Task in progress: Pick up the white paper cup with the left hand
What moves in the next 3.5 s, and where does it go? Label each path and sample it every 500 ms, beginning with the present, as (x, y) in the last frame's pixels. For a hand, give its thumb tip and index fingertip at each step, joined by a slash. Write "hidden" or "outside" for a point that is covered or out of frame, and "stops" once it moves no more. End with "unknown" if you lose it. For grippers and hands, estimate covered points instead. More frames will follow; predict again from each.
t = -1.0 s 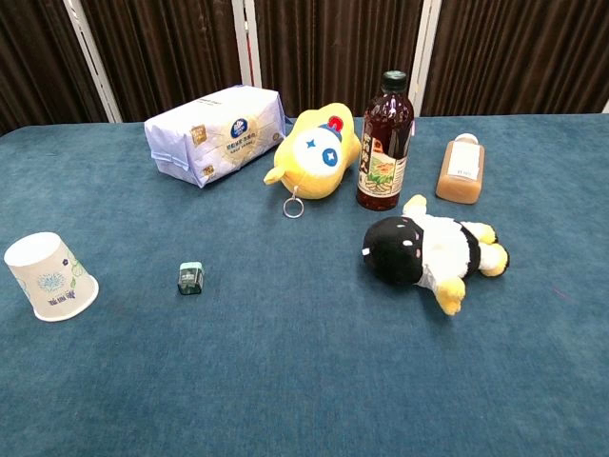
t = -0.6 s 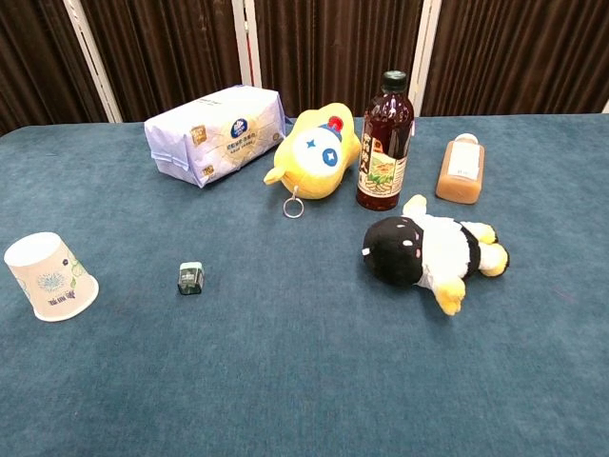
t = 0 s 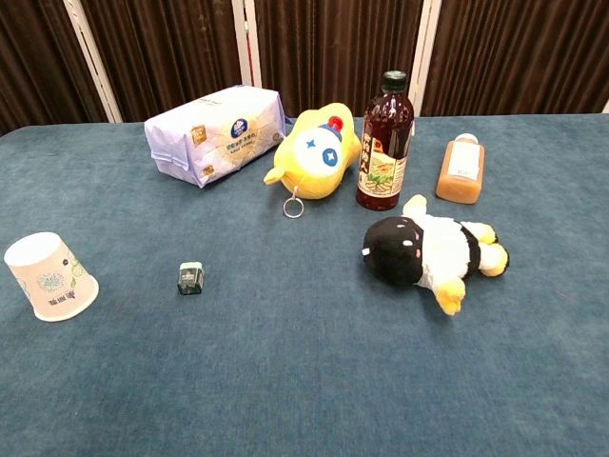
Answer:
white paper cup: (52, 277) (52, 277) (52, 277) (65, 265) (97, 249) (147, 237) (177, 255) (179, 261)
left robot hand: outside (0, 262)/(32, 184) (17, 279)/(49, 213) (39, 264)/(54, 223) (71, 247)/(84, 205) (124, 236)/(136, 194) (156, 253)/(167, 213) (136, 272)/(169, 171)

